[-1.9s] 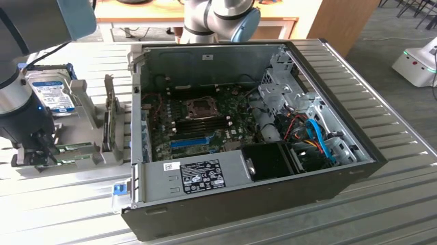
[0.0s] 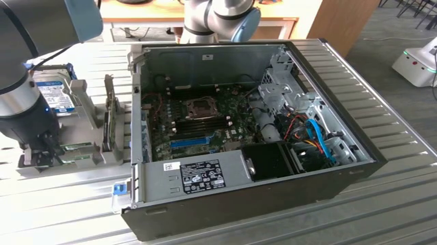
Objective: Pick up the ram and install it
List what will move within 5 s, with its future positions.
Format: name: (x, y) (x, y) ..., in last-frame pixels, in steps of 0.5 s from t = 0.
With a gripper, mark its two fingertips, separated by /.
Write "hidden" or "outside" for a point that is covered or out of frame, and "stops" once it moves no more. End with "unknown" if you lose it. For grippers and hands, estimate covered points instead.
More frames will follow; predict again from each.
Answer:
black robot gripper: (52, 167)/(53, 154) (55, 167)/(57, 154) (57, 166)/(59, 154) (58, 166)/(60, 154) (59, 166)/(60, 154) stops

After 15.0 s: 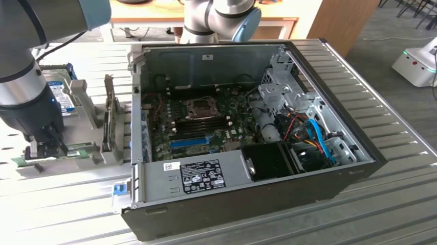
green RAM stick: (50, 157) (49, 156) (47, 154) (46, 152) (43, 150) (42, 147) (40, 145) (39, 143) (38, 141) (36, 138) (34, 136)
black robot gripper: (57, 156)/(57, 154) (56, 154)/(56, 152) (55, 153)/(55, 151) (53, 151)/(53, 149) (52, 148)/(52, 146) (50, 146)/(50, 144) (49, 143)/(49, 141) (48, 141)/(48, 139) (46, 139)/(46, 137) (44, 136)/(44, 134) (42, 134)/(42, 132)

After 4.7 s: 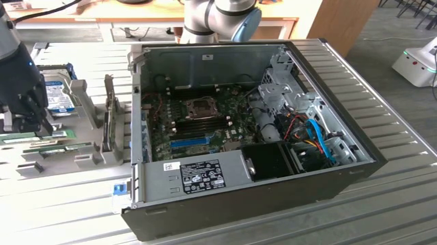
green RAM stick: (35, 137) (33, 135) (31, 132) (28, 130) (26, 127) (24, 123) (22, 120) (19, 117) (17, 114) (14, 111) (12, 108)
black robot gripper: (44, 135)/(44, 133) (42, 133)/(42, 131) (39, 130)/(39, 128) (37, 128)/(37, 126) (35, 125)/(35, 123) (33, 122)/(33, 120) (30, 118)/(30, 116) (27, 115)/(27, 113) (25, 112)/(25, 110) (22, 108)/(22, 106) (20, 106)/(20, 104)

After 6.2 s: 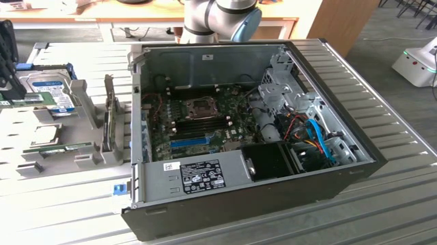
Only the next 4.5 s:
green RAM stick: (8, 101) (8, 101) (8, 101) (13, 100) (18, 100) (26, 100) (33, 99) (40, 99) (45, 98) (48, 97)
black robot gripper: (15, 99)/(15, 97) (15, 98)/(15, 96) (16, 98)/(16, 96) (20, 98)/(20, 96) (26, 97)/(26, 95) (33, 96)/(33, 94) (41, 96)/(41, 94) (48, 95)/(48, 93) (57, 95)/(57, 93) (61, 95)/(61, 93)

